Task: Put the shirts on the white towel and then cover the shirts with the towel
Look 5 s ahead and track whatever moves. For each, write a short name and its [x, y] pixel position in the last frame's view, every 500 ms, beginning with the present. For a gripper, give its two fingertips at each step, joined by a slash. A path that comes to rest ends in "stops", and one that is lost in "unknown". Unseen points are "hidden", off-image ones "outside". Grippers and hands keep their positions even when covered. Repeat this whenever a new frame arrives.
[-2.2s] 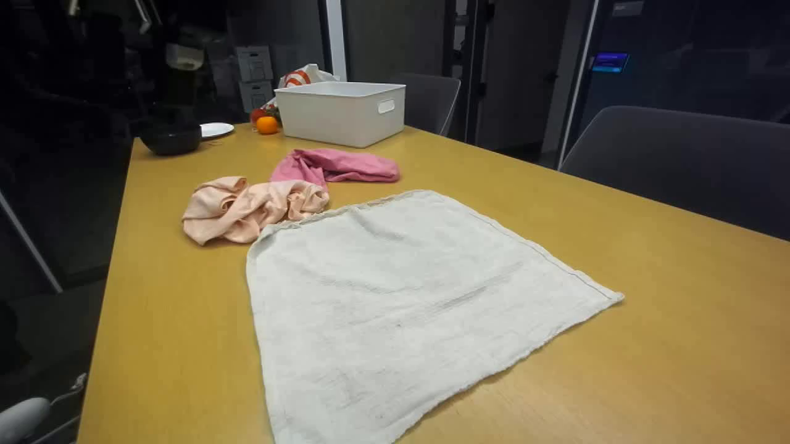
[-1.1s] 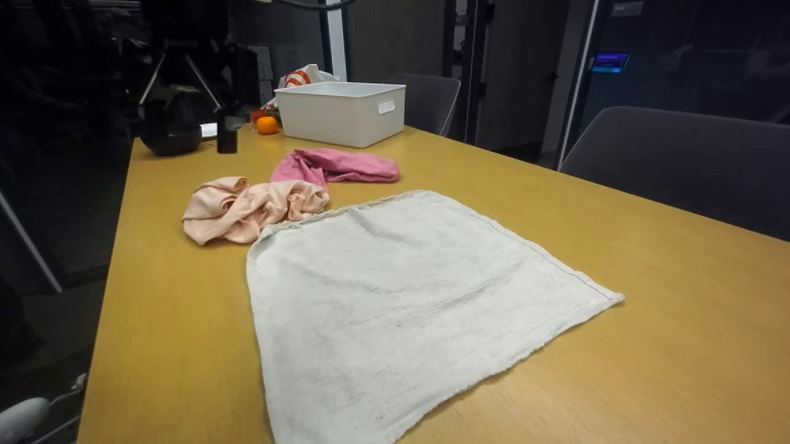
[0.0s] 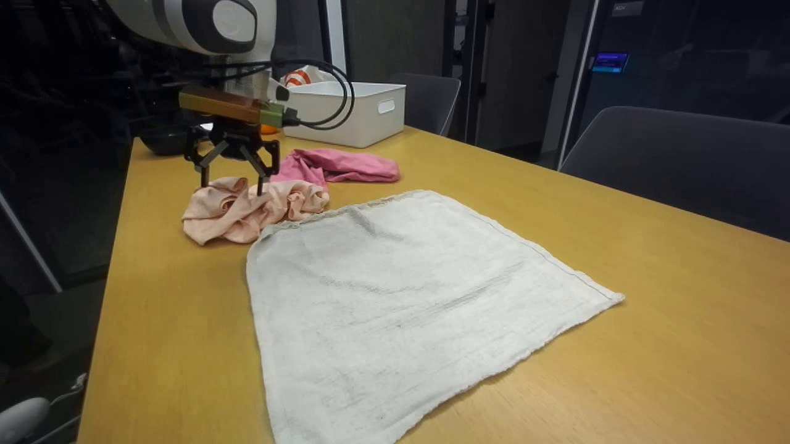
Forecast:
peach shirt: [253, 208] [252, 210] [251, 211] [251, 207] [295, 172] [355, 150] [369, 187] [382, 224] [394, 258] [399, 264] [400, 262]
gripper: [258, 192]/[208, 185] [245, 215]/[199, 209] [237, 217]/[220, 214] [226, 209]/[220, 208] [291, 151]/[285, 149] [354, 109]/[347, 106] [373, 81]/[366, 78] [361, 170]/[355, 166] [371, 241]/[365, 238] [379, 266]/[365, 258] [420, 219]/[370, 206]

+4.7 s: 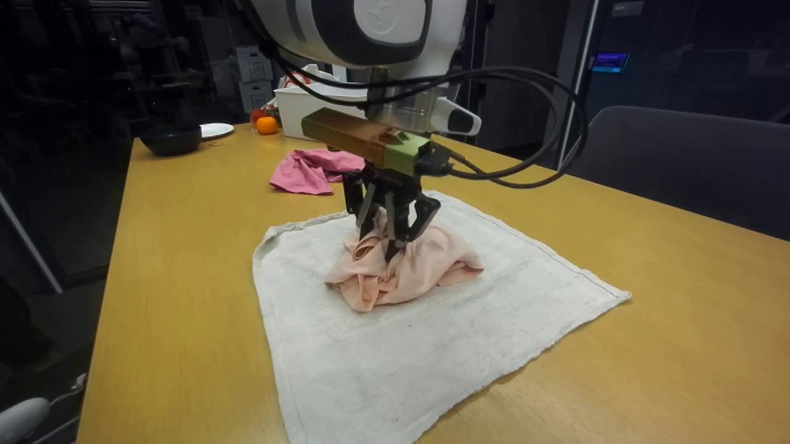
pink shirt: [332, 169] [332, 169] [332, 169] [332, 169] [332, 169] [332, 169] [333, 171] [333, 171] [336, 170] [354, 156] [389, 134]
gripper: [390, 261]/[365, 249] [421, 179]/[360, 170] [343, 106]/[288, 110] [328, 119]/[274, 121] [322, 149]/[279, 147] [347, 150]/[311, 151] [354, 163]/[320, 164] [352, 166]/[330, 167] [348, 164]/[345, 164] [360, 144]/[356, 144] [407, 83]/[403, 83]

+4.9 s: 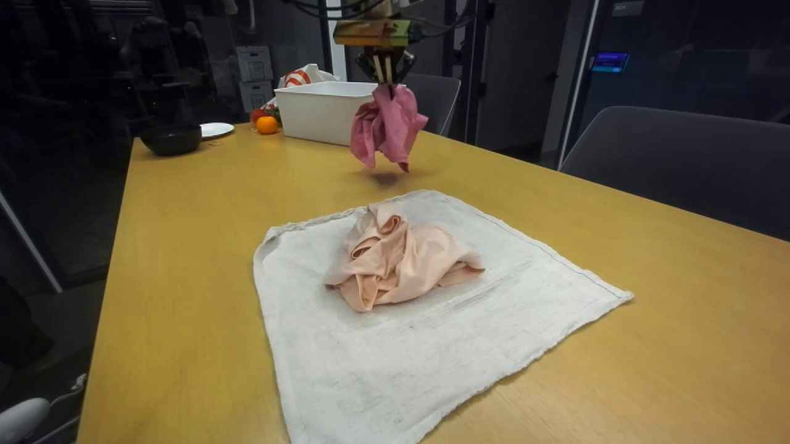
peach shirt: [400, 260] [400, 261] [400, 262] [399, 263] [391, 265] [386, 264] [375, 258] stops
pink shirt: [386, 127] [396, 152] [407, 177] [415, 205] [402, 257] [398, 251] [390, 238] stops
white towel: [410, 301] [410, 301] [410, 301] [410, 301] [408, 301] [404, 300] [391, 296] stops
gripper: [393, 98]/[389, 98] [441, 62]/[437, 62] [459, 76]/[455, 77] [423, 161]/[419, 161] [408, 246]/[405, 245] [408, 251]/[404, 249] [419, 179]/[398, 170] [423, 125]/[388, 117] [421, 159]/[386, 148] [429, 190]/[395, 179] [436, 206]/[403, 195]

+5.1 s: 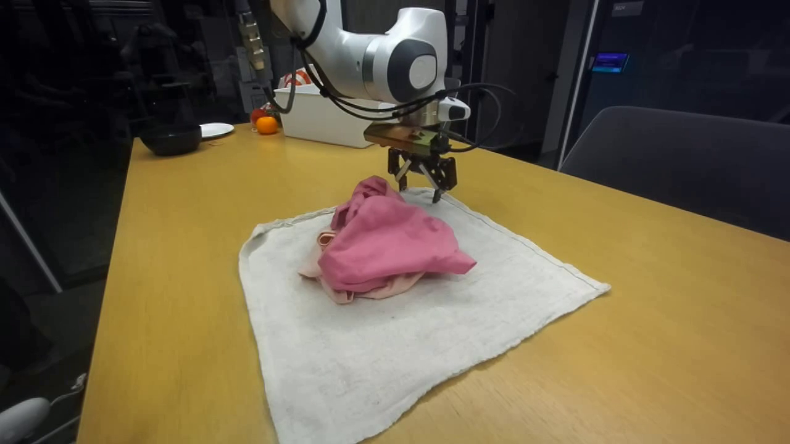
peach shirt: [375, 258] [377, 256] [379, 252] [383, 243] [393, 236] [403, 230] hidden hidden hidden hidden hidden
pink shirt: [390, 238] [390, 237] [393, 232] [397, 225] [401, 222] [405, 219] [396, 231] [385, 243] hidden hidden hidden
white towel: [391, 296] [387, 293] [386, 286] [392, 273] [404, 258] [417, 244] [411, 254] [402, 274] [404, 290] [407, 307] [406, 313]
gripper: [436, 205]/[404, 195] [428, 199]/[415, 195] [418, 193]/[416, 193] [429, 165]/[427, 164] [457, 127]/[454, 127] [456, 94]/[454, 94] [416, 96]/[413, 97] [371, 167]/[368, 167] [327, 224]/[324, 224] [308, 293]/[306, 292] [306, 332]/[305, 331]

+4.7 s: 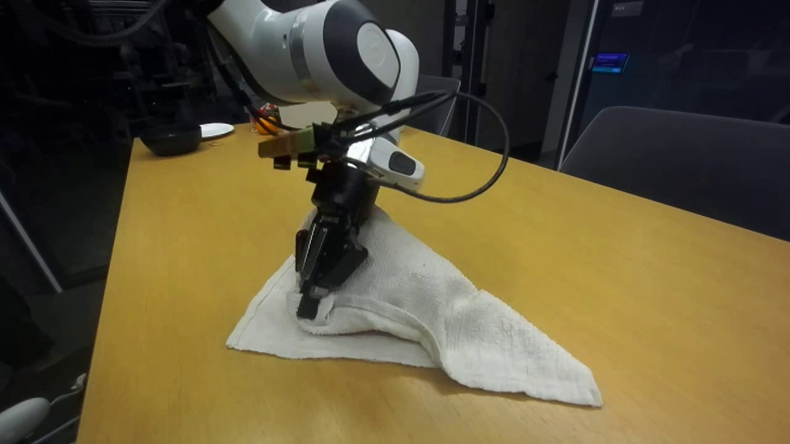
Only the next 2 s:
gripper: [305, 317]/[303, 316] [307, 332]/[305, 330] [318, 309]/[309, 295] [362, 208]/[345, 192] [375, 122]/[354, 118]

